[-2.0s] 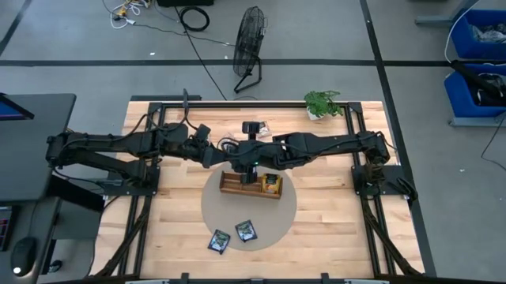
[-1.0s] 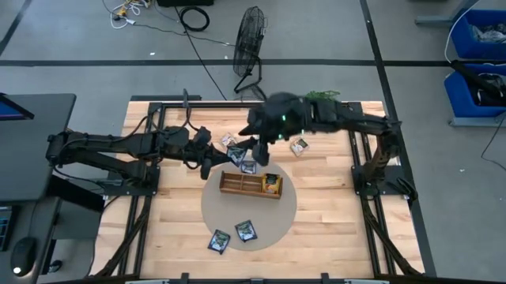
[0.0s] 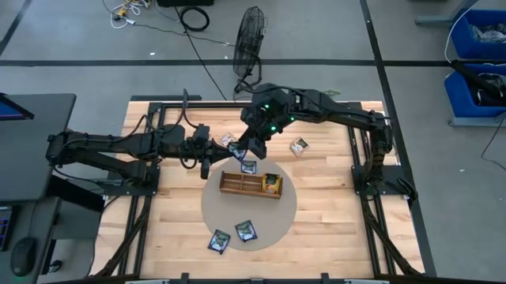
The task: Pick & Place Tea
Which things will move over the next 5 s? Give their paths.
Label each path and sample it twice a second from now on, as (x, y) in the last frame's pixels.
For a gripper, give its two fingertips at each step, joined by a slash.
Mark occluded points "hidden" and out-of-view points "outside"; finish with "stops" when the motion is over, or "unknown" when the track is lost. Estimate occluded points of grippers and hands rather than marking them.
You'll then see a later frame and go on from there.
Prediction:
dark blue tea bag: (237, 151) (237, 151) hidden hidden hidden hidden hidden hidden hidden hidden (251, 181)
robot's left gripper: (234, 153)/(234, 153) (234, 153)/(234, 153) (226, 153)/(228, 162) (214, 146)/(216, 154) (214, 147)/(215, 155) (214, 147)/(215, 155) (214, 147)/(215, 155) (214, 147)/(215, 155) (210, 162)/(210, 171) (210, 163)/(210, 172) (216, 195)/(214, 206)
robot's right gripper: (237, 149)/(238, 143) (237, 144)/(237, 144) (244, 139)/(244, 139) (244, 155)/(244, 155) (247, 175)/(247, 175) (250, 177)/(250, 177) (250, 177)/(250, 175) (250, 172)/(251, 165) (244, 195)/(245, 186) (249, 218)/(248, 209) (258, 222)/(258, 214)

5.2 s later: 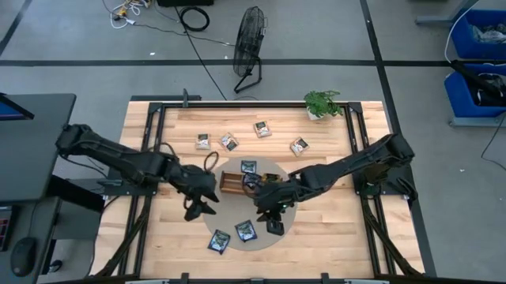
dark blue tea bag: (219, 241) (219, 241) (219, 241) (219, 241) (219, 241) (221, 240) (225, 228) (240, 197) (250, 182) stops
robot's left gripper: (218, 203)/(216, 214) (225, 212)/(220, 224) (230, 223)/(225, 234) (231, 232)/(224, 243) (232, 232)/(225, 242) (230, 233)/(230, 233) (231, 222)/(231, 222) (245, 190)/(245, 190) (255, 175)/(255, 175) stops
robot's right gripper: (258, 221)/(258, 214) (272, 184)/(272, 179) (292, 175)/(294, 169) (294, 176)/(296, 170) (295, 176)/(297, 171) (296, 176)/(298, 171) (296, 173)/(298, 167) (295, 171)/(297, 165) (297, 170)/(299, 164) stops

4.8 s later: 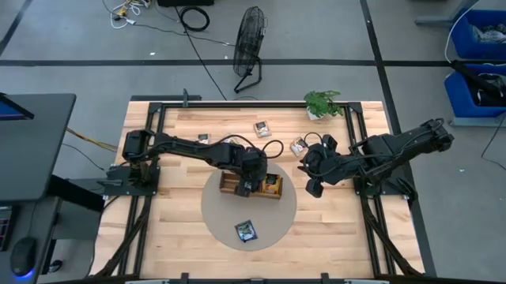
dark blue tea bag: (246, 231) (246, 231) (246, 231) (246, 231) (246, 231) (246, 231) (246, 231) (246, 231) (247, 231) (251, 231) (257, 230)
robot's left gripper: (256, 177)/(256, 177) (256, 173)/(255, 180) (255, 192)/(255, 200) (246, 217)/(247, 225) (236, 225)/(240, 231) (235, 231)/(241, 233) (232, 233)/(239, 234) (232, 232)/(240, 232) (235, 229)/(243, 228) (242, 226)/(243, 226) (252, 224)/(252, 224)

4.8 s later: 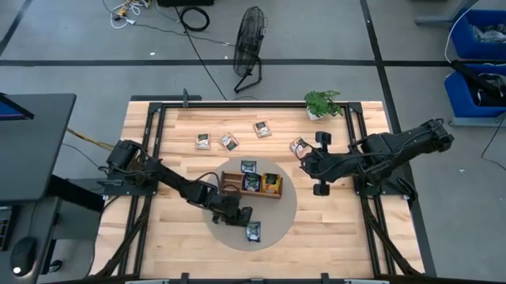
dark blue tea bag: (253, 231) (264, 228) (284, 212) (292, 194) (295, 187) (295, 186) (291, 180) (286, 172) (278, 166) (268, 162) (255, 171)
robot's left gripper: (247, 226)/(247, 226) (258, 223)/(258, 223) (279, 205)/(279, 205) (283, 187)/(283, 187) (287, 180)/(287, 180) (287, 178)/(287, 178) (286, 177)/(288, 179) (266, 170)/(271, 176) (270, 155)/(272, 161) (233, 143)/(233, 147) (204, 133)/(204, 135)
robot's right gripper: (300, 167)/(300, 161) (293, 181)/(292, 175) (298, 191)/(296, 185) (303, 185)/(301, 178) (299, 183)/(296, 173) (299, 184)/(298, 179) (297, 178)/(297, 178) (291, 171)/(291, 171) (289, 160)/(289, 160) (275, 157)/(275, 157) (258, 167)/(258, 167)

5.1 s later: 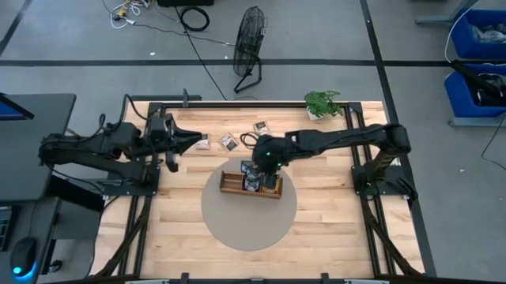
dark blue tea bag: (254, 174) (252, 178) (251, 182) (251, 182) stops
robot's right gripper: (257, 171)/(257, 171) (255, 179)/(255, 179) (254, 181)/(254, 181) (253, 180)/(253, 177) (253, 177)/(253, 167) (251, 155)/(253, 149) (254, 158)/(257, 156) (253, 158)/(258, 156) (252, 160)/(258, 158) (251, 163)/(257, 161) (250, 166)/(255, 164)

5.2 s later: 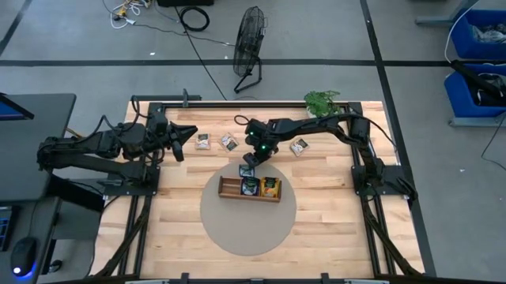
dark blue tea bag: (247, 170) (247, 170) (246, 170) (246, 170) (245, 171) (244, 168) (245, 158) (247, 155) (247, 169) (247, 179) (248, 183)
robot's right gripper: (250, 167)/(255, 164) (250, 168)/(255, 165) (248, 166)/(253, 163) (249, 167)/(253, 164) (251, 166)/(252, 166) (250, 161)/(250, 161) (250, 150)/(250, 150) (252, 147)/(252, 147) (250, 163)/(250, 163) (248, 174)/(248, 174) (246, 179)/(246, 179)

